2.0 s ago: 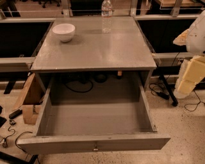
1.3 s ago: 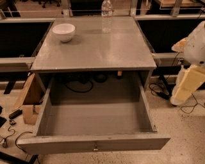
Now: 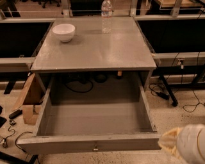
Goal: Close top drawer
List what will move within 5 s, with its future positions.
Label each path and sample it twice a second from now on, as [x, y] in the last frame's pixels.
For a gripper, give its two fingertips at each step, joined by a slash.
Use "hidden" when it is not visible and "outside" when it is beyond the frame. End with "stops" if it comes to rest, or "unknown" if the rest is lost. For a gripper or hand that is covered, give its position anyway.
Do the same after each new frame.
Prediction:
grey wooden drawer: [95, 114] [95, 114] [95, 114] [95, 114] [95, 114] [95, 110] [95, 107] [95, 104] [95, 100] [96, 97] [95, 94]
white gripper with yellow fingers: [159, 139]/[158, 143] [156, 147]/[155, 151] [153, 155]/[152, 159] [146, 158]/[145, 161] [133, 149]/[132, 152] [128, 144]/[127, 148] [127, 142]/[127, 146] [125, 136]/[125, 140] [123, 131]/[123, 134] [121, 126]/[121, 129] [120, 122]/[119, 125]

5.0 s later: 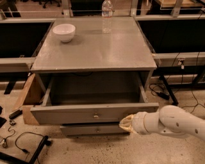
grey wooden drawer: [95, 94] [95, 92] [95, 90] [95, 85] [95, 82] [95, 82] [95, 82] [95, 81] [95, 78] stops
white gripper with yellow fingers: [120, 122]/[119, 125] [119, 117]/[118, 120] [119, 112]/[118, 115] [119, 109]/[118, 112] [118, 103]/[117, 106] [117, 103]/[116, 106] [117, 103]/[116, 106] [119, 97]/[115, 115] [122, 91]/[117, 123] [119, 95]/[114, 116] [115, 108]/[114, 117]

